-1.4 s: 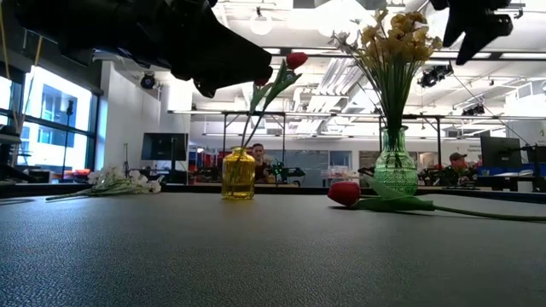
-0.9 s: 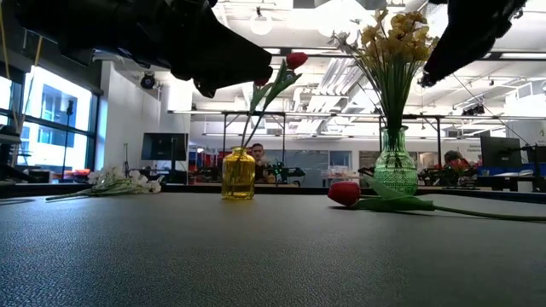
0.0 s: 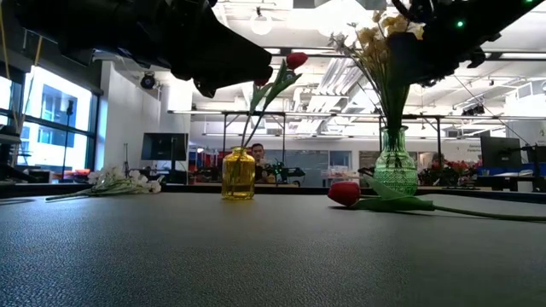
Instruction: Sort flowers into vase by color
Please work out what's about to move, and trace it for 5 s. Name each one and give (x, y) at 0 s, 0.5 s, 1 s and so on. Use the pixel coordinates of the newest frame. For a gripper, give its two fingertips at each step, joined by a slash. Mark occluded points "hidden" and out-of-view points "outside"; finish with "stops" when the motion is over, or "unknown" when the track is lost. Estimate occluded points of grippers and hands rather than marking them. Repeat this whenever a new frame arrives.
red tulip: (416, 204) (416, 204) (416, 204) (416, 204) (416, 204) (416, 204) (398, 185) (305, 91) (259, 25) (241, 29) (233, 61)
left gripper: (271, 56)/(271, 72) (271, 56)/(271, 72) (271, 56)/(271, 72) (271, 57)/(271, 73) (271, 58)/(270, 76) (270, 60)/(269, 78) (259, 58)/(258, 76) (204, 43)/(205, 56) (160, 64)/(159, 72) (144, 88)/(141, 94) (144, 92)/(141, 98)
right gripper: (387, 40)/(394, 78) (390, 60)/(401, 88) (393, 80)/(408, 98) (397, 103)/(414, 113) (401, 142)/(415, 149) (406, 181)/(416, 186) (390, 190)/(396, 194) (292, 80)/(297, 88) (252, 15)/(256, 26) (237, 16)/(240, 26) (229, 36)/(232, 45)

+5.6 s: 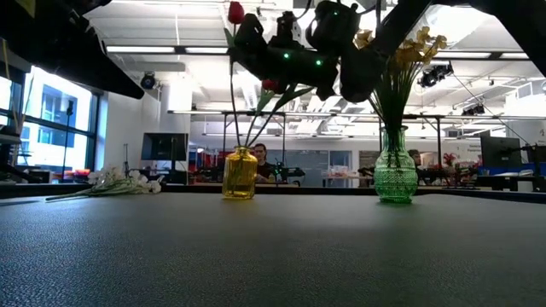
red tulip: (233, 78) (226, 87) (217, 93) (205, 96) (200, 97) stops
white flower bunch: (113, 185) (113, 185) (113, 185) (113, 185) (113, 185) (113, 185) (113, 185) (113, 185) (113, 185) (116, 185) (125, 185)
left gripper: (144, 92)/(141, 98) (145, 92)/(141, 98) (145, 91)/(142, 97) (145, 90)/(142, 96) (134, 90)/(131, 96) (76, 129)/(70, 129) (41, 152)/(34, 149) (104, 130)/(94, 137) (90, 149)/(96, 154) (80, 172)/(100, 174) (90, 182)/(104, 182)
right gripper: (229, 50)/(232, 58) (211, 56)/(220, 67) (200, 53)/(214, 63) (200, 37)/(216, 42) (203, 12)/(215, 21) (268, 120)/(276, 125) (340, 182)/(345, 187) (400, 150)/(407, 160) (390, 111)/(399, 127) (367, 102)/(376, 118) (365, 99)/(375, 116)

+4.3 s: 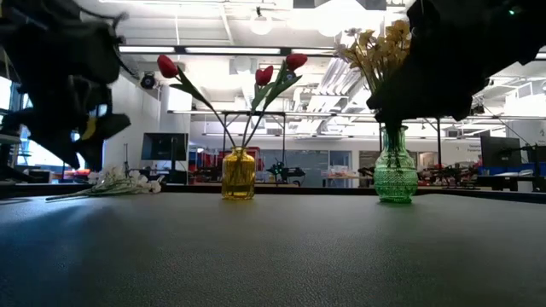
white flower bunch: (113, 185) (121, 185) (130, 185) (136, 185) hidden hidden hidden hidden (230, 3) (243, 3) hidden
left gripper: (77, 168)/(98, 171) (86, 178)/(102, 179) (95, 187)/(107, 187) (102, 195)/(110, 193) outside outside outside outside outside outside (270, 18)/(264, 34)
right gripper: (368, 103)/(376, 119) (366, 100)/(375, 116) (364, 98)/(374, 114) (362, 92)/(371, 109) (357, 72)/(364, 92) (353, 53)/(357, 76) (350, 41)/(352, 66) outside outside outside outside

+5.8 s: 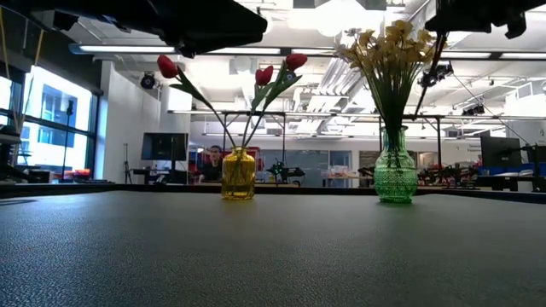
white flower bunch: (443, 27) (435, 34) (423, 41) (410, 51) (404, 62) (396, 72) (391, 76) (389, 73) stops
yellow flower bouquet: (393, 75) (393, 75) (393, 75) (381, 76) (379, 77) (377, 78) (374, 82) (375, 75) (377, 72) (380, 72) (382, 72)
right gripper: (426, 26)/(440, 29) (418, 38)/(432, 41) (404, 42)/(415, 49) (396, 41)/(402, 54) (394, 53)/(398, 68) (387, 67)/(392, 84) (382, 73)/(387, 91) (387, 59)/(394, 83) (398, 63)/(406, 82) (410, 71)/(419, 84) (421, 80)/(432, 86)

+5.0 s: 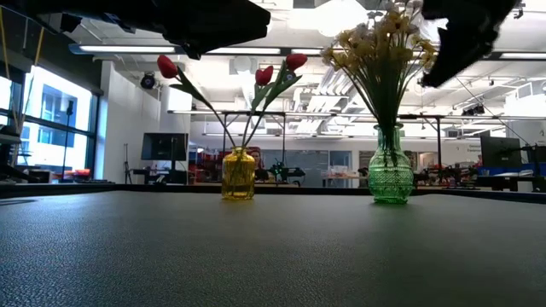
white flower bunch: (392, 72) (392, 72) (392, 72) (392, 72) (392, 72) (384, 72) (388, 70) (423, 65) (432, 87) (425, 87) (416, 87)
green glass vase: (391, 167) (391, 167) (391, 167) (391, 167) (391, 167) (389, 166) (404, 165) (429, 151) (433, 168) stops
yellow flower bouquet: (382, 72) (382, 72) (382, 72) (382, 72) (382, 72) (373, 75) (379, 78) (416, 67) (427, 88) (420, 88) (411, 88)
left gripper: (270, 14)/(265, 35) (270, 14)/(265, 35) (270, 15)/(265, 37) (270, 15)/(265, 37) (270, 17)/(265, 37) (270, 18)/(265, 39) (269, 21)/(264, 41) (269, 23)/(264, 44) (269, 23)/(264, 44) (254, 16)/(250, 36) (231, 15)/(227, 32)
right gripper: (421, 80)/(432, 86) (438, 140)/(443, 145) (392, 125)/(407, 134) (390, 128)/(408, 136) (379, 137)/(384, 146) (373, 138)/(376, 148) (386, 136)/(390, 147) (418, 123)/(421, 130) (423, 142)/(427, 149) (421, 144)/(429, 151) (421, 140)/(434, 148)

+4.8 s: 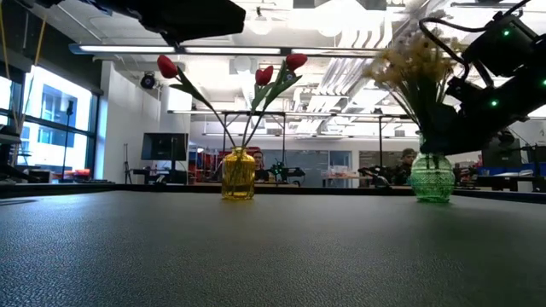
white flower bunch: (421, 87) (409, 87) (378, 105) (299, 178) (299, 178) (299, 179) (314, 163) (334, 142) (354, 121) (366, 90) (375, 81)
green glass vase: (432, 169) (429, 168) (418, 170) (385, 180) (385, 180) (386, 180) (398, 173) (413, 165) (428, 156) (417, 142) (415, 143)
yellow flower bouquet: (416, 88) (404, 88) (374, 106) (293, 177) (293, 178) (293, 180) (310, 162) (333, 140) (355, 119) (368, 84) (378, 76)
left gripper: (245, 11)/(241, 32) (210, 20)/(206, 33) (181, 27)/(177, 34) (180, 28)/(176, 36) (180, 27)/(176, 35) (181, 27)/(177, 34) (181, 26)/(177, 33) (182, 25)/(178, 32) (183, 24)/(178, 32) (186, 19)/(182, 27) (190, 15)/(185, 22)
right gripper: (420, 146)/(430, 153) (423, 131)/(439, 141) (426, 125)/(445, 136) (419, 151)/(434, 155) (392, 168)/(398, 173) (364, 184)/(362, 191) (368, 172)/(366, 179) (380, 152)/(381, 160) (392, 132)/(395, 142) (389, 115)/(393, 122) (392, 114)/(396, 121)

